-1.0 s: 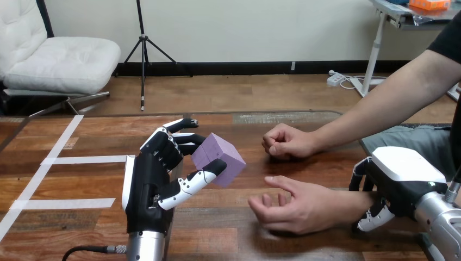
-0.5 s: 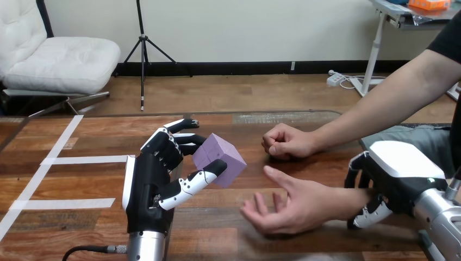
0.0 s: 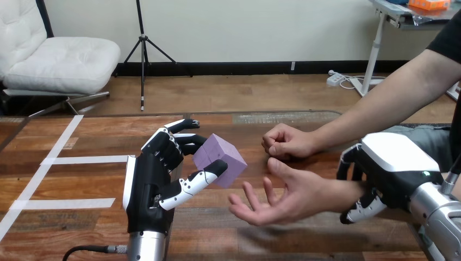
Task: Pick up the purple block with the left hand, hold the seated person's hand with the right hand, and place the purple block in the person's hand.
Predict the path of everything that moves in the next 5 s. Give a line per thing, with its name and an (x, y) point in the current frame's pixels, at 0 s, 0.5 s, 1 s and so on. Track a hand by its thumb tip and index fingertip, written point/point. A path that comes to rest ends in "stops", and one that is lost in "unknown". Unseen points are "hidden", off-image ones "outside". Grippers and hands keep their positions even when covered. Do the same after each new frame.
purple block: (220, 161) (220, 161) (219, 160) (220, 161) (220, 161) (222, 162) (223, 163) (227, 164) (230, 168) (233, 172) (235, 176)
left robot hand: (225, 165)/(199, 125) (225, 165)/(199, 125) (225, 165)/(198, 124) (226, 165)/(199, 125) (226, 166)/(199, 125) (228, 166)/(201, 126) (229, 167)/(203, 126) (232, 169)/(207, 128) (235, 173)/(212, 132) (239, 177)/(217, 136) (241, 182)/(221, 140)
right robot hand: (343, 219)/(340, 184) (339, 217)/(336, 181) (338, 217)/(335, 180) (337, 216)/(334, 180) (335, 214)/(332, 178) (331, 212)/(329, 176) (327, 208)/(325, 172) (323, 205)/(320, 168) (320, 204)/(316, 166) (318, 203)/(313, 165) (315, 201)/(311, 164)
human hand on the left: (269, 162)/(230, 208) (268, 174)/(222, 205) (268, 189)/(219, 205) (266, 195)/(217, 204) (263, 195)/(214, 201) (259, 194)/(211, 198) (256, 192)/(207, 193) (251, 191)/(206, 193) (249, 193)/(209, 196) (247, 197)/(212, 200) (246, 202)/(216, 205)

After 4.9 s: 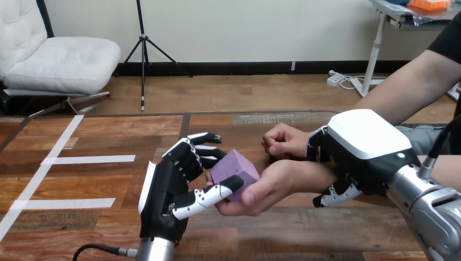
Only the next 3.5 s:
purple block: (235, 175) (235, 180) (236, 181) (237, 184) (238, 185) (240, 185) (241, 182) (241, 180)
left robot hand: (241, 181)/(220, 139) (242, 186)/(221, 144) (243, 187)/(223, 146) (244, 191)/(224, 150) (245, 192)/(226, 151) (248, 193)/(228, 150) (250, 193)/(231, 147) (251, 193)/(233, 145)
right robot hand: (316, 202)/(311, 164) (313, 200)/(310, 163) (312, 200)/(308, 163) (312, 200)/(306, 162) (311, 201)/(300, 158) (313, 201)/(297, 152) (312, 200)/(295, 148) (312, 199)/(293, 146)
human hand on the left: (246, 200)/(215, 204) (246, 206)/(218, 208) (244, 209)/(218, 210) (244, 213)/(221, 212) (246, 216)/(223, 213) (249, 215)/(225, 213) stops

